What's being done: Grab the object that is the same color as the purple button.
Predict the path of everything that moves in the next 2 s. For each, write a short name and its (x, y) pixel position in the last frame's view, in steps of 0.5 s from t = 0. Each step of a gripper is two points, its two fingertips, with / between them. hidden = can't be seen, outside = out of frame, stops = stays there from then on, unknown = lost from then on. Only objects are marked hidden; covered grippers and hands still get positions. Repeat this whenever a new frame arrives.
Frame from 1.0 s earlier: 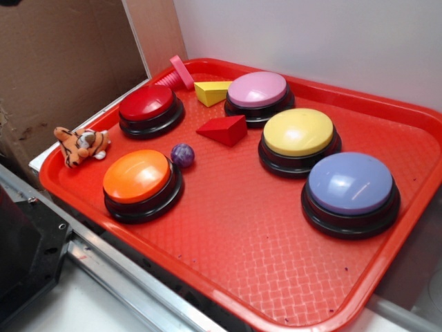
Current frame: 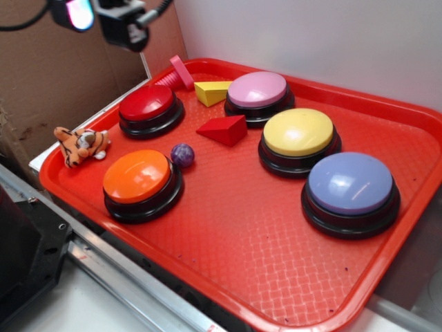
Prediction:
robot's right gripper: (81, 30)/(125, 43) (129, 69)/(173, 82) (150, 105)/(191, 119) (159, 135)/(198, 152) (165, 150)/(202, 170)

